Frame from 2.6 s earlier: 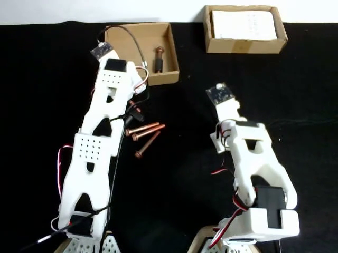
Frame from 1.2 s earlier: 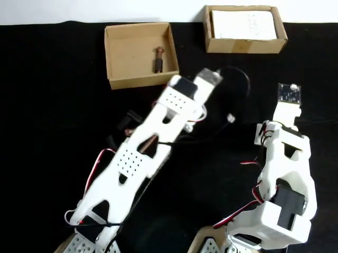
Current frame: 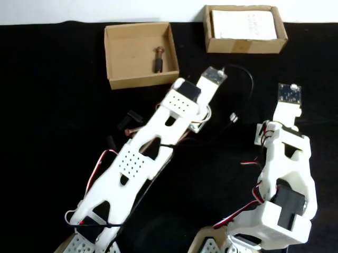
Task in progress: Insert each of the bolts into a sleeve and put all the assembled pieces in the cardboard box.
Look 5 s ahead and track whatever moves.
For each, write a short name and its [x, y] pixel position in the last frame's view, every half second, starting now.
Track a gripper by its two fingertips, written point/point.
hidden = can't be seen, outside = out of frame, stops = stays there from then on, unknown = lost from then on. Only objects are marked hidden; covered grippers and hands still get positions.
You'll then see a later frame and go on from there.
copper bolt: [180, 139] hidden hidden [145, 90] [150, 95] [168, 85] [186, 77] [198, 80] [198, 80] [199, 79] [198, 83]
black sleeve: hidden hidden hidden [263, 139] [232, 127] [198, 120] [190, 121] stops
left gripper: [178, 135]/[184, 140] [175, 117]/[182, 122] [174, 91]/[182, 95] [150, 90]/[159, 93] [145, 92]/[154, 96] [162, 81]/[172, 86] [181, 74]/[191, 79] [194, 75]/[203, 81] [194, 76]/[203, 81] [195, 74]/[204, 80] [195, 79]/[204, 84]
right gripper: [261, 137]/[270, 138] [268, 130]/[277, 131] [279, 119]/[289, 121] [264, 134]/[274, 134] [227, 127]/[237, 126] [194, 122]/[204, 119] [185, 124]/[195, 120] stops

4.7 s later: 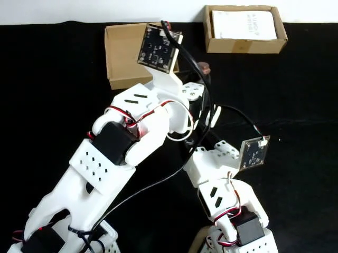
copper bolt with black sleeve fitted: hidden hidden [159, 60] hidden hidden hidden [159, 60] [159, 60] [158, 60] [151, 60] [138, 61]
copper bolt: [200, 78] [198, 87] [196, 95] [193, 106] [194, 110] [209, 77] [208, 46] [189, 35] [173, 40] hidden hidden
black sleeve: [190, 121] [190, 121] [190, 121] [190, 121] [194, 114] [208, 80] [207, 48] [189, 36] [173, 41] hidden hidden
left gripper: [196, 74]/[205, 79] [194, 83]/[203, 88] [192, 91]/[201, 97] [190, 103]/[199, 108] [177, 109]/[189, 114] [127, 87]/[148, 91] [99, 82]/[125, 84] [99, 89]/[124, 90] [95, 87]/[120, 88] [84, 91]/[109, 92] [70, 100]/[93, 101]
right gripper: [185, 124]/[195, 120] [185, 124]/[195, 120] [185, 124]/[195, 120] [185, 124]/[196, 120] [188, 117]/[199, 113] [202, 81]/[212, 78] [201, 49]/[212, 46] [184, 38]/[194, 36] [169, 43]/[178, 41] [162, 50]/[172, 47] [161, 55]/[174, 52]

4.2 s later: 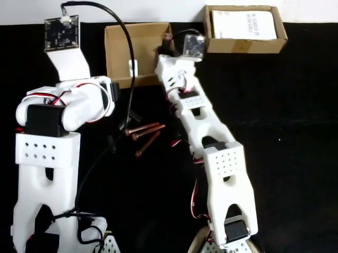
copper bolt with black sleeve fitted: [158, 60] [146, 60] [133, 61] [125, 62] [121, 62] [116, 63] [114, 63] hidden [114, 63] stops
copper bolt: [167, 44] hidden hidden hidden hidden [164, 65] stops
black sleeve: [167, 45] hidden hidden hidden hidden [165, 64] stops
left gripper: [93, 86]/[119, 87] [78, 95]/[103, 96] [64, 104]/[87, 105] [57, 116]/[79, 116] [55, 129]/[76, 128] [54, 142]/[73, 141] [50, 154]/[68, 151] [52, 158]/[69, 154] stops
right gripper: [162, 47]/[171, 44] [161, 52]/[173, 49] [160, 57]/[175, 54] [159, 73]/[174, 71] [157, 97]/[172, 96] [155, 121]/[170, 120] [137, 128]/[151, 125] [131, 118]/[143, 110] [136, 120]/[147, 112] [136, 122]/[147, 113] [132, 121]/[142, 112]

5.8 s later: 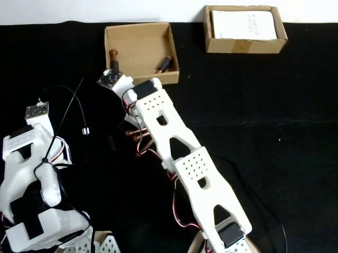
copper bolt: [142, 129] [144, 132] [144, 132] [144, 132] [143, 131] [141, 126] [141, 126] [144, 132] [145, 137] stops
copper bolt: [148, 132] [151, 135] [151, 135] [151, 135] [150, 134] [148, 130] [148, 130] [151, 135] [153, 139] stops
left gripper: [52, 158]/[69, 154] [54, 158]/[70, 155] [68, 153]/[85, 152] [111, 131]/[130, 132] [130, 124]/[147, 125] [131, 119]/[147, 124] [132, 116]/[146, 126] [133, 117]/[145, 131] [132, 118]/[143, 134] [135, 122]/[146, 137] [139, 126]/[149, 141]
right gripper: [134, 121]/[140, 114] [156, 114]/[163, 107] [198, 106]/[206, 101] [208, 140]/[216, 136] [208, 157]/[216, 154] stops

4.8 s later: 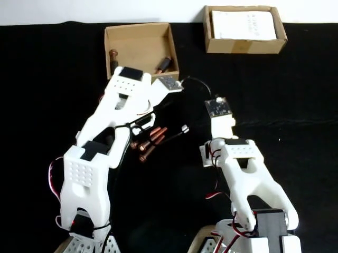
copper bolt: [145, 137] [145, 137] [145, 129] [144, 126] [142, 124] [140, 121] [140, 121] [140, 121] [139, 122] [135, 124] [134, 124]
left gripper: [138, 125]/[149, 141] [140, 127]/[149, 142] [140, 126]/[145, 134] [137, 123]/[140, 131] [134, 120]/[136, 128] [132, 116]/[132, 125] [129, 115]/[136, 116] [126, 114]/[139, 108] [126, 114]/[140, 107] [128, 114]/[139, 112] [131, 116]/[140, 117]

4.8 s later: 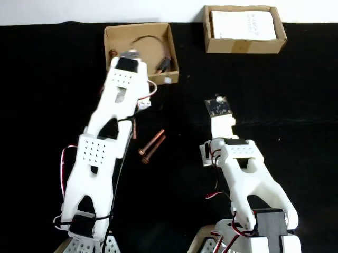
black sleeve: hidden hidden hidden hidden [228, 130] [228, 123] [195, 122] [180, 121] hidden hidden hidden
copper bolt: [134, 124] hidden [138, 121] hidden hidden [106, 102] [135, 105] [168, 108] [177, 103] [180, 96] [181, 94]
left gripper: [129, 115]/[139, 114] [133, 117]/[141, 120] [135, 116]/[142, 119] [130, 110]/[138, 113] [108, 94]/[118, 97] [100, 96]/[111, 100] [128, 101]/[139, 106] [163, 105]/[173, 110] [173, 100]/[182, 105] [176, 92]/[186, 98] [177, 90]/[187, 95]
right gripper: [208, 156]/[217, 154] [208, 156]/[217, 154] [208, 156]/[217, 154] [210, 153]/[219, 151] [220, 137]/[231, 135] [222, 126]/[233, 125] [190, 125]/[200, 121] [175, 124]/[185, 120] [172, 124]/[182, 120] stops

